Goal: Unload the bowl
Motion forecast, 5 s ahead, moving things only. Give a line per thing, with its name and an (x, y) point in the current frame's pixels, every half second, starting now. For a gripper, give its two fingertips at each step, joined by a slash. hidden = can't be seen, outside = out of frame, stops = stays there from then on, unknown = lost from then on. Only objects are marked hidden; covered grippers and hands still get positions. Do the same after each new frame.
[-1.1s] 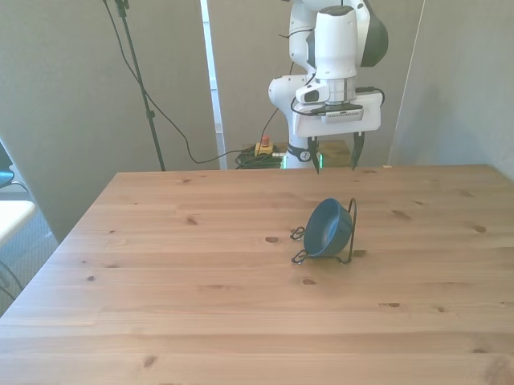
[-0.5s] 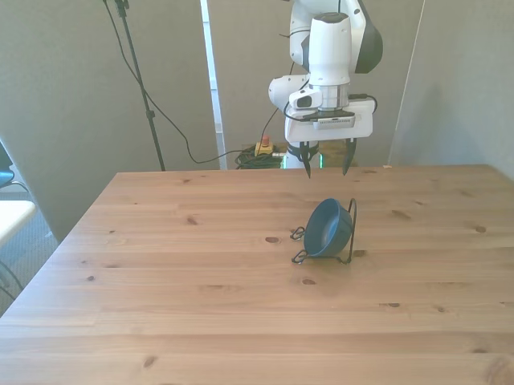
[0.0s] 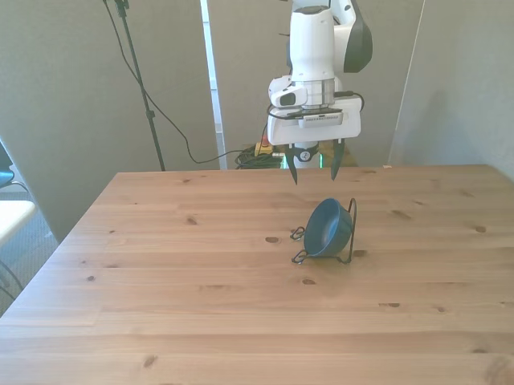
blue bowl: (328, 228) (328, 228) (328, 228) (328, 228) (328, 228) (328, 228) (321, 222) (309, 202) (305, 185) (301, 189) (298, 194)
gripper: (299, 180)/(333, 176) (294, 198)/(329, 191) (310, 210)/(341, 196) (317, 220)/(346, 203) (325, 219)/(349, 205) (332, 217)/(346, 208) (337, 209)/(338, 208) (328, 190)/(328, 190) (329, 172)/(329, 172) (326, 181)/(326, 181) (317, 194)/(317, 194)

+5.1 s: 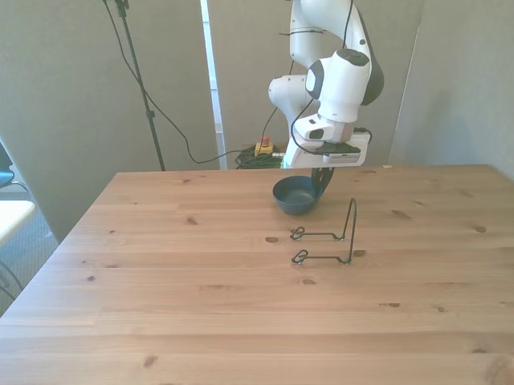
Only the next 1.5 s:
gripper: (317, 195)/(317, 195) (314, 197)/(319, 197) (307, 194)/(324, 193) (306, 171)/(337, 172)

